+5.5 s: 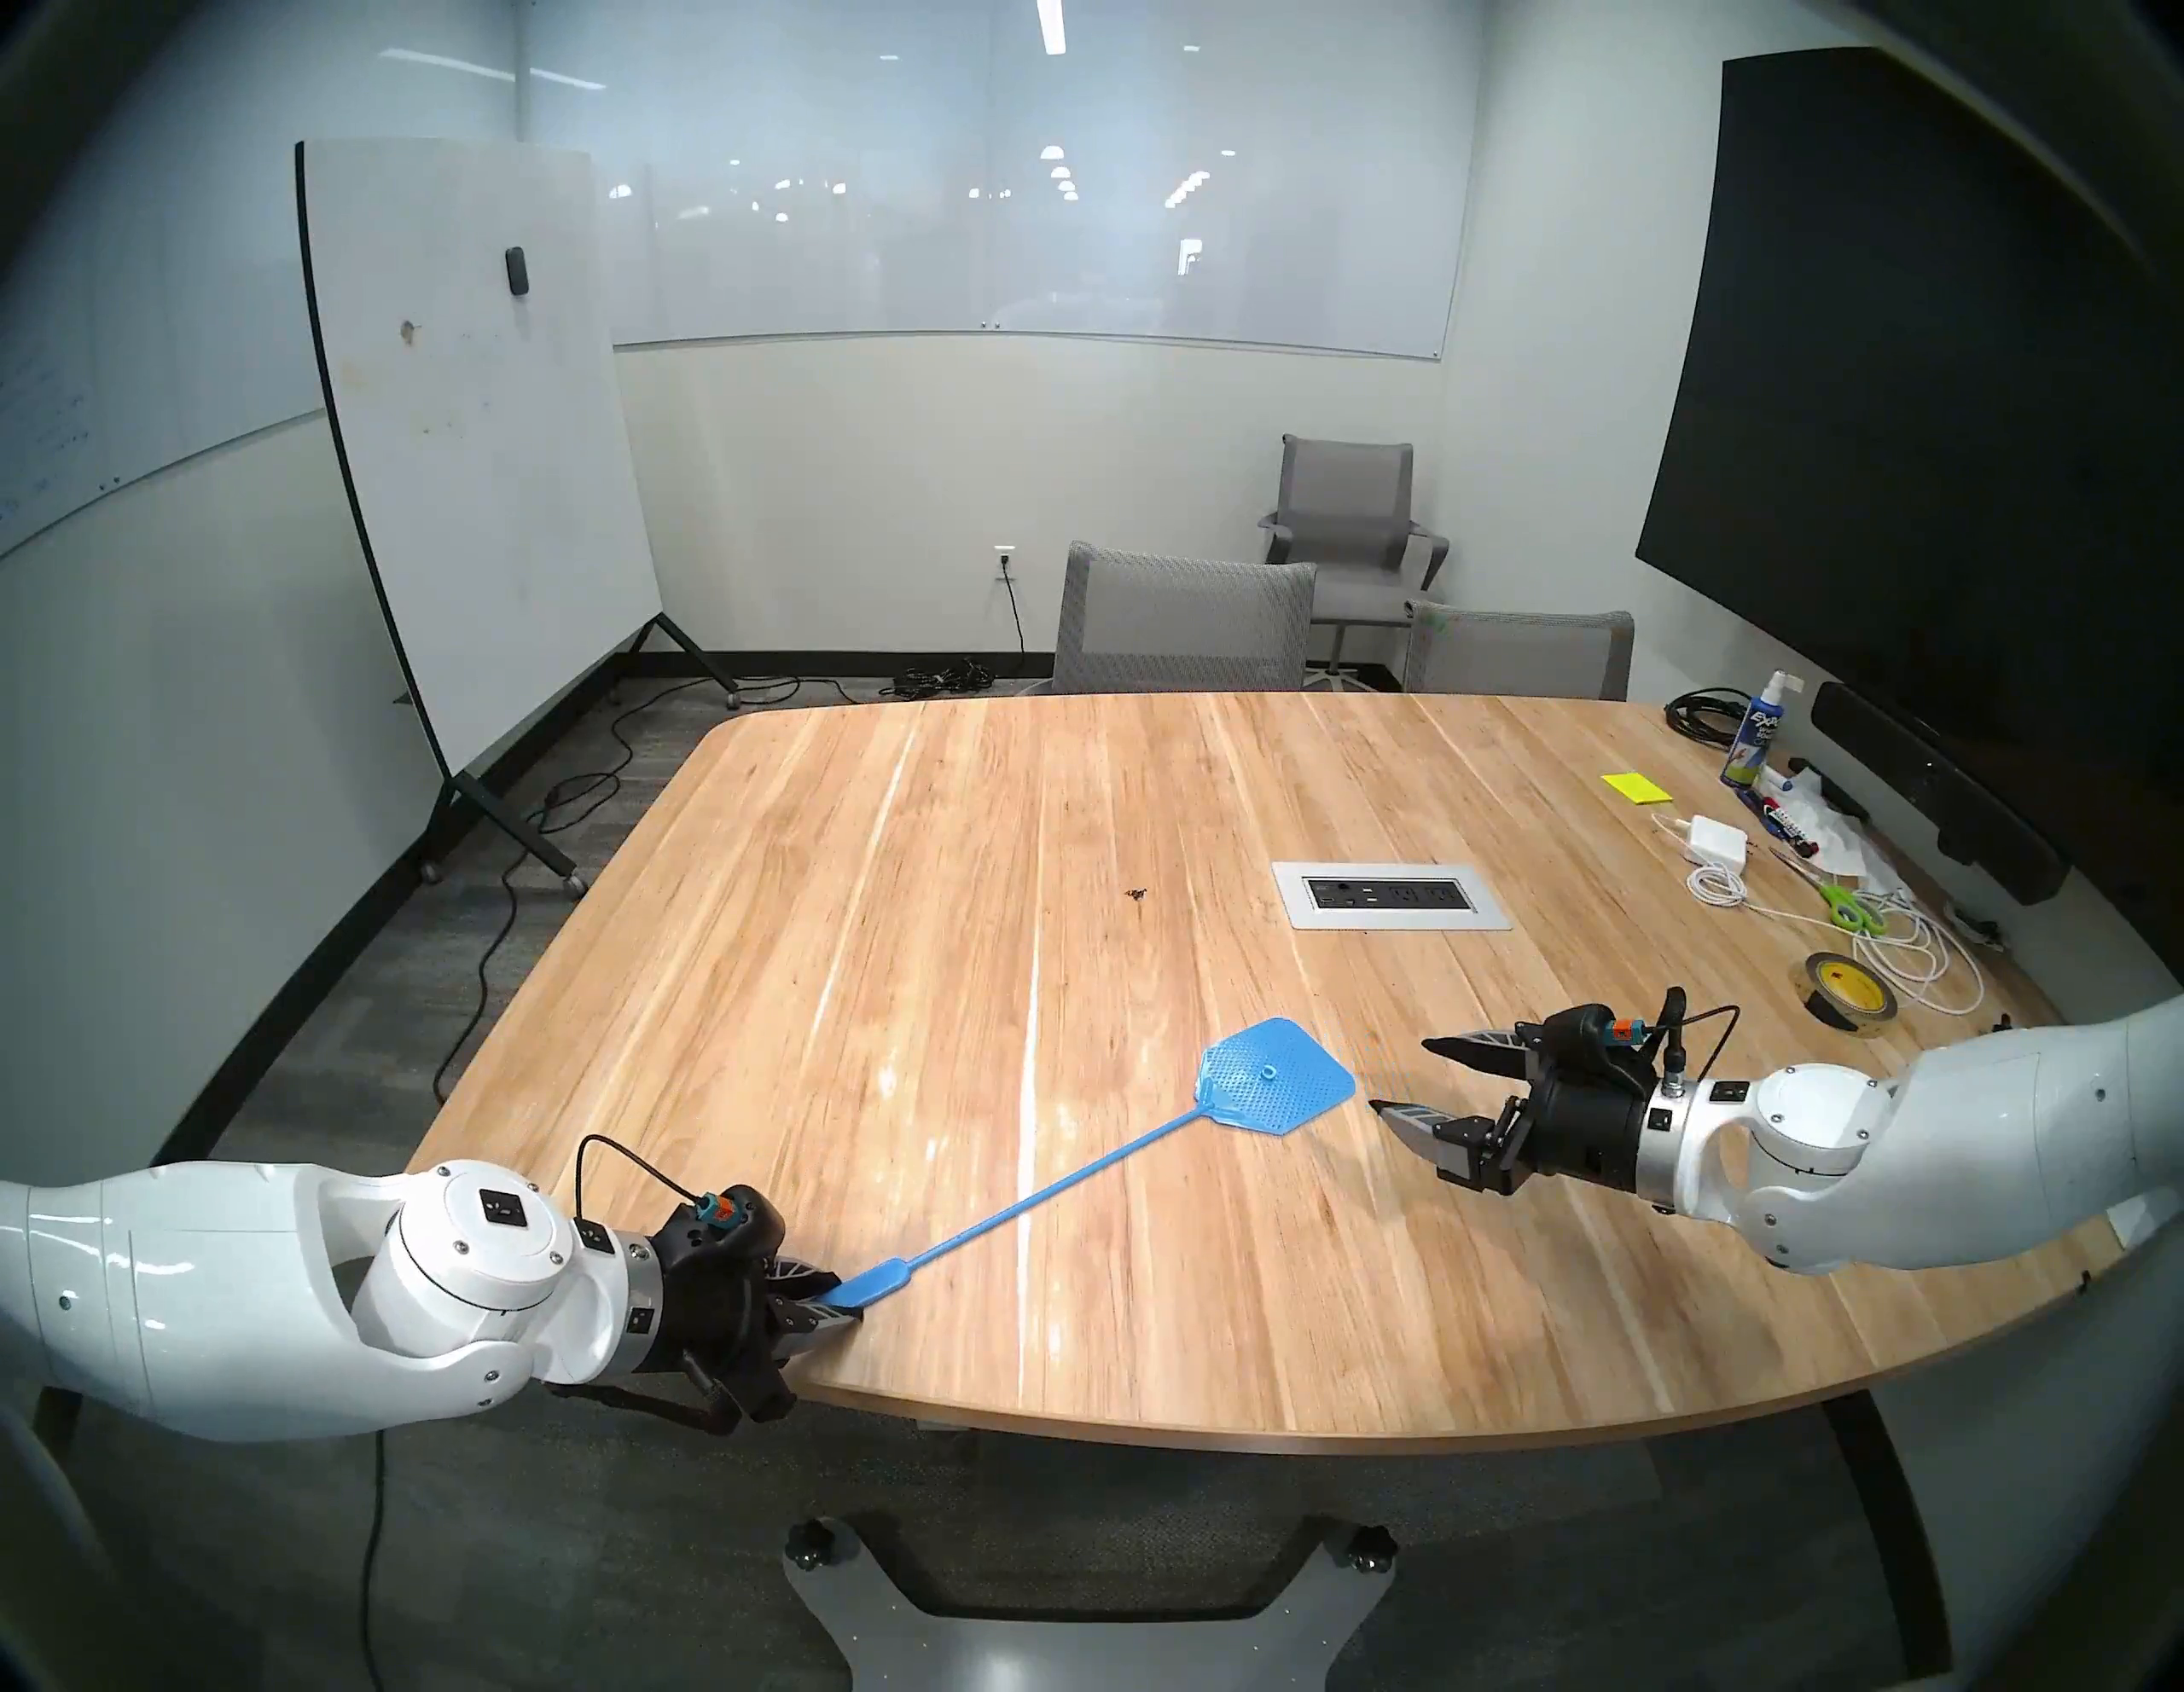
blue fly swatter: (1095, 1163) (1077, 1159) (1061, 1155) (1048, 1150) (1037, 1147) (1027, 1144) (1016, 1140) (1006, 1139) (999, 1139) (988, 1139) (977, 1139)
robot's left gripper: (831, 1297)/(846, 1320) (815, 1305)/(831, 1327) (809, 1308)/(825, 1329) (803, 1310)/(820, 1332) (800, 1310)/(817, 1332) (795, 1312)/(813, 1332) (790, 1312)/(809, 1333) (785, 1317)/(804, 1338) (780, 1324)/(801, 1345) stops

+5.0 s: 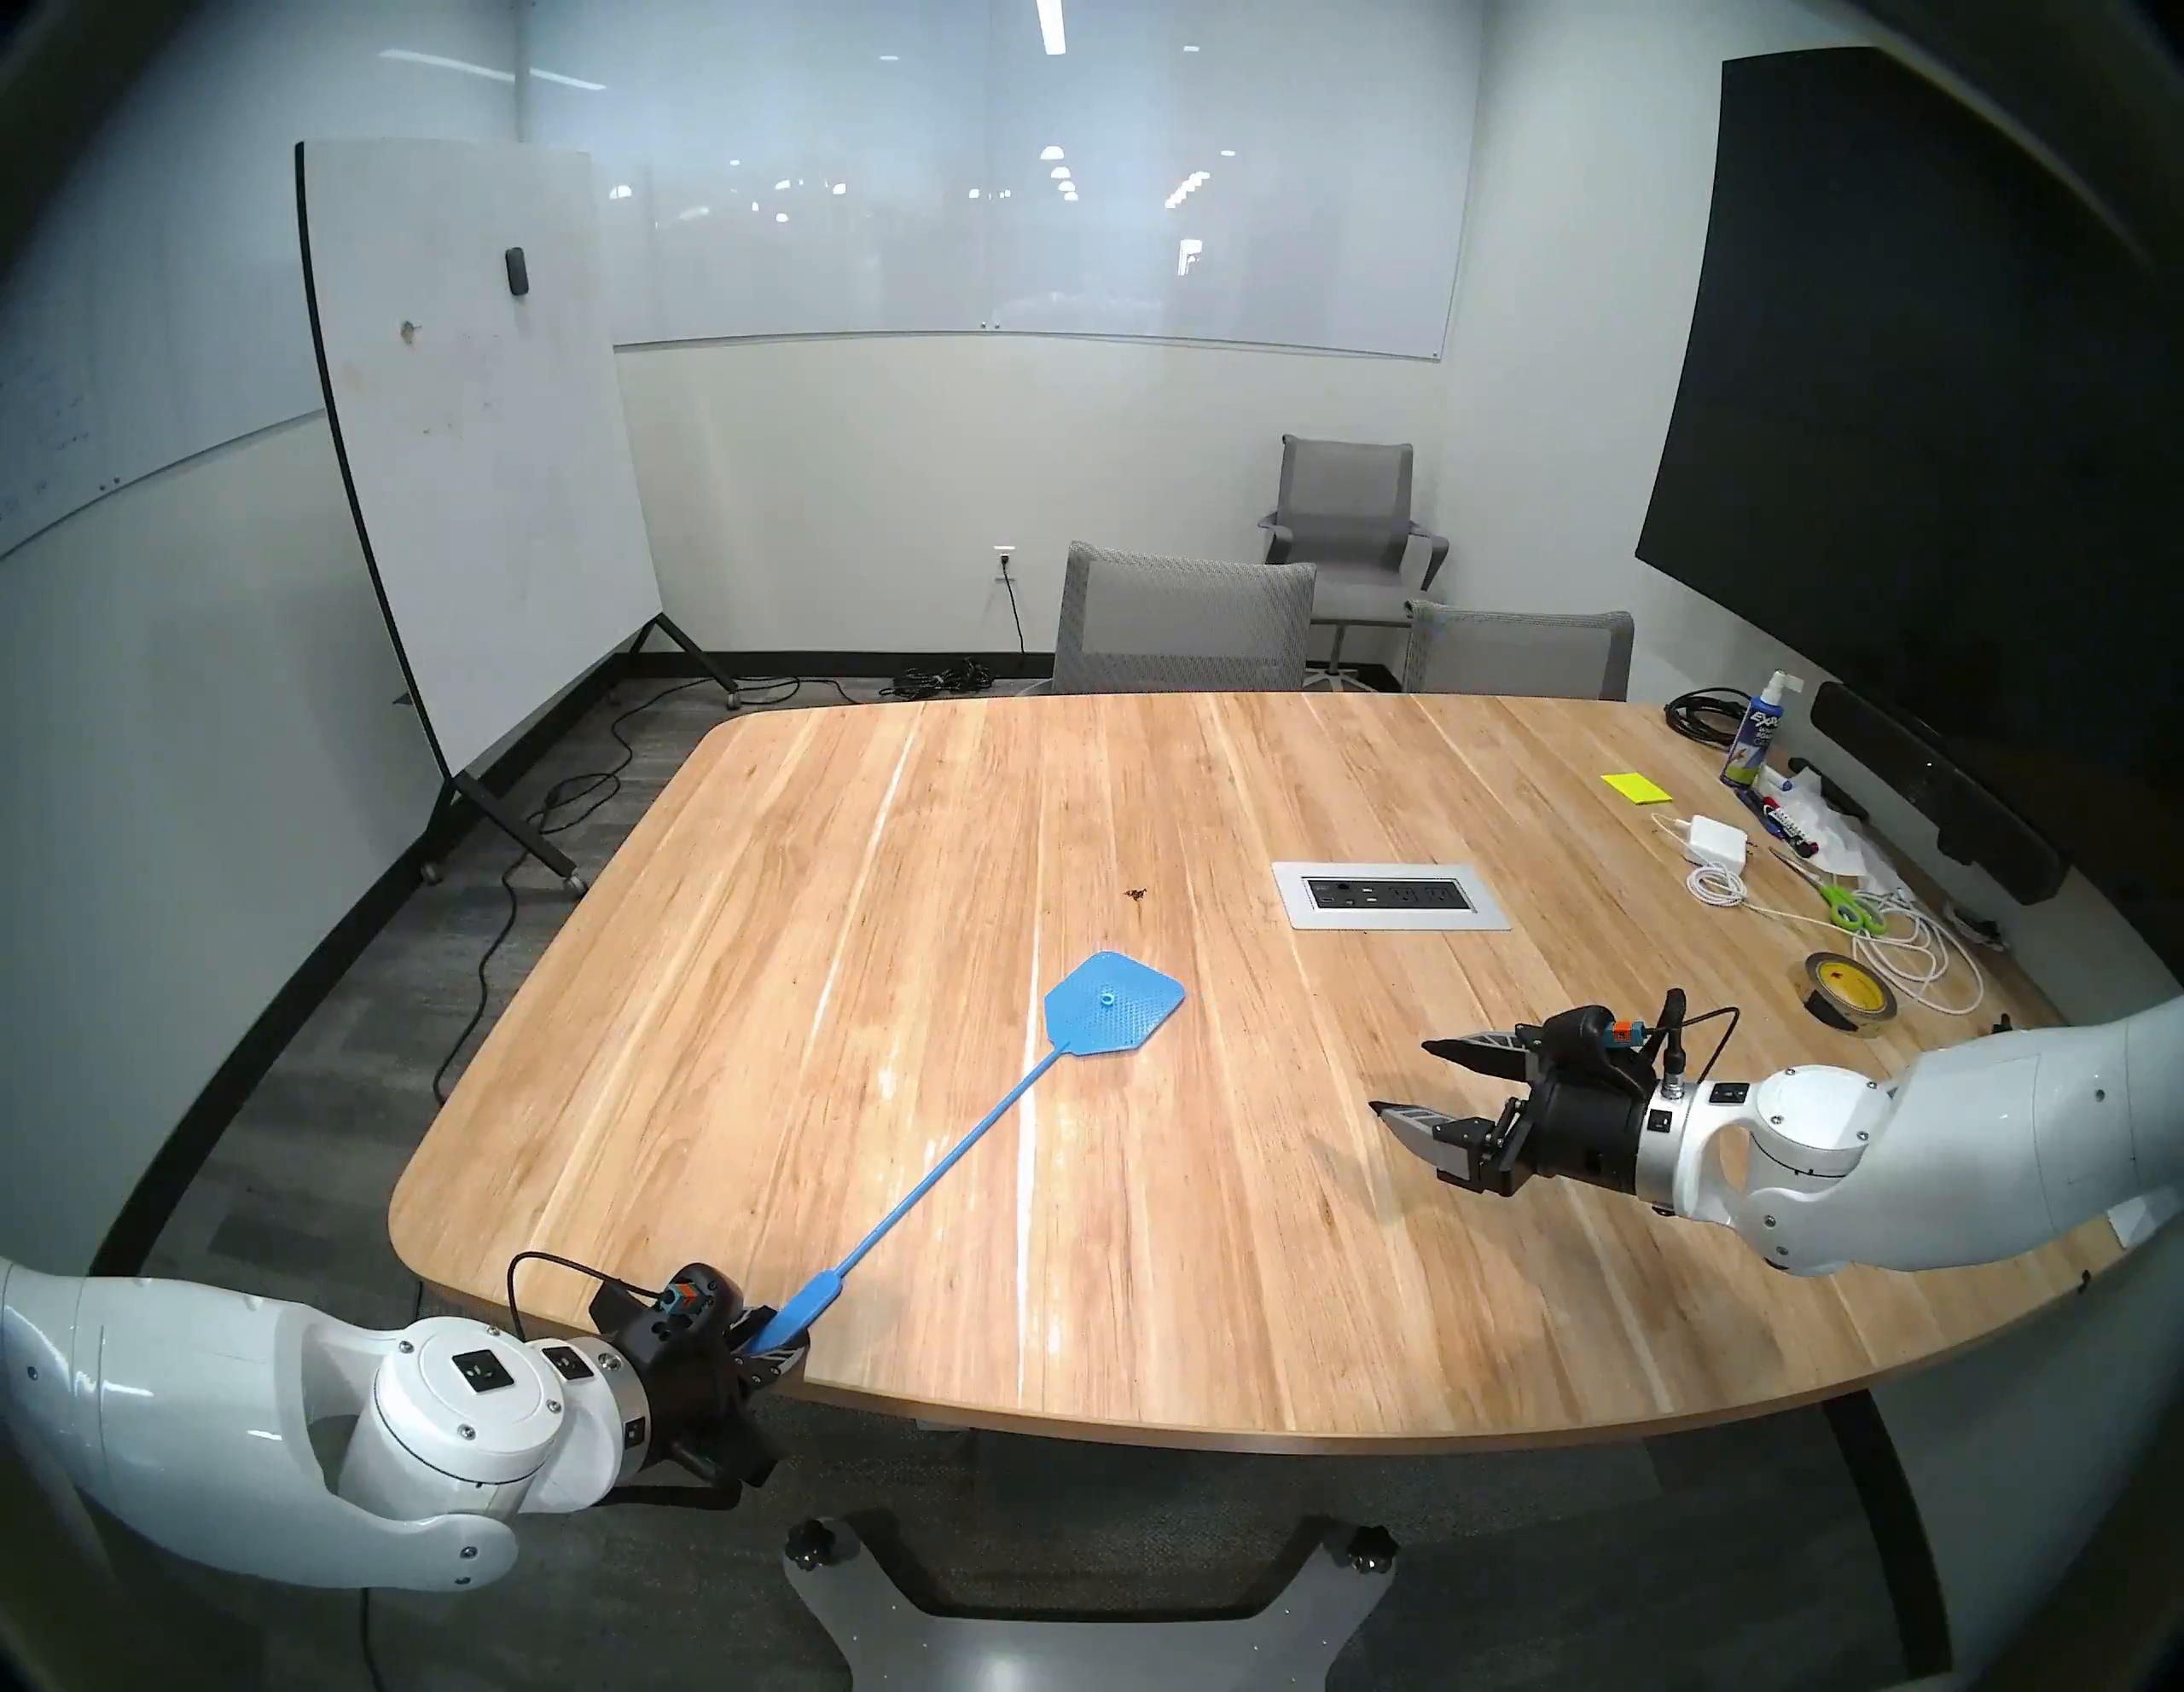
blue fly swatter: (976, 1139) (966, 1136) (952, 1143) (935, 1148) (917, 1175) (899, 1217) (903, 1242) (895, 1191) (892, 1123) (884, 1021) (855, 903)
robot's left gripper: (769, 1335)/(790, 1355) (765, 1337)/(786, 1356) (756, 1344)/(778, 1363) (744, 1357)/(767, 1375) (729, 1376)/(753, 1394) (672, 1521)/(689, 1535) (664, 1534)/(680, 1546) (688, 1468)/(695, 1473) (713, 1403)/(720, 1407) (734, 1314)/(742, 1317) (710, 1208)/(719, 1211)

